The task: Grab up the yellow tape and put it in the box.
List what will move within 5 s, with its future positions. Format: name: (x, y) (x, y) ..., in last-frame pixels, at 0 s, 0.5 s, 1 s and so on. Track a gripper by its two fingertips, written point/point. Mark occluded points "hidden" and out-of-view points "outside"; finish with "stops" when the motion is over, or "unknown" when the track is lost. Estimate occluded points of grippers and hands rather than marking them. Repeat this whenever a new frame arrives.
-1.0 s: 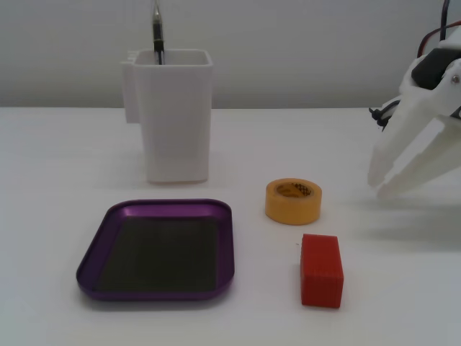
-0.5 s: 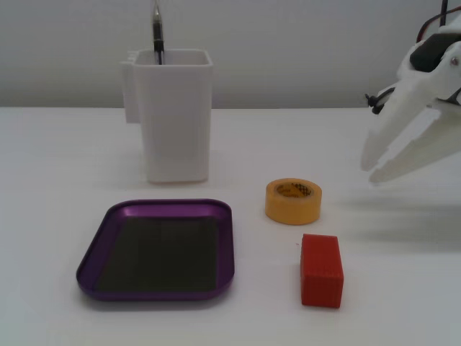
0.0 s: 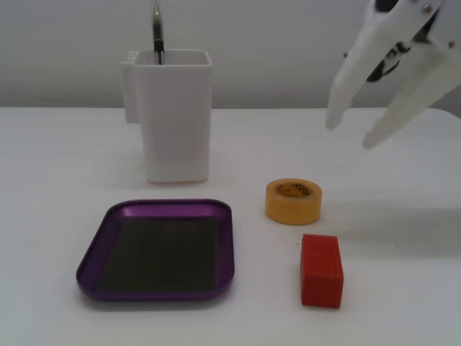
yellow tape roll: (293, 201) (295, 201) (297, 201) (305, 197) (336, 178) (325, 80) (202, 185) (169, 210) (166, 230) (169, 231) (171, 231)
white robot gripper: (331, 128)/(366, 146) (322, 156)/(365, 171) (313, 184)/(363, 196) (313, 202)/(363, 211) (345, 184)/(367, 190) (332, 83)/(353, 114) (214, 191)/(235, 210) (182, 209)/(205, 219) (196, 174)/(223, 183) (231, 64)/(267, 79) (324, 39)/(358, 55)

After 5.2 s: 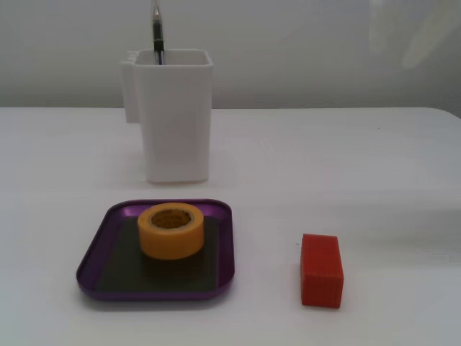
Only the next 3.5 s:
white robot gripper: (377, 53)/(407, 66) (370, 115)/(396, 132) (363, 178)/(385, 197) (373, 187)/(383, 200) (378, 190)/(384, 200) stops

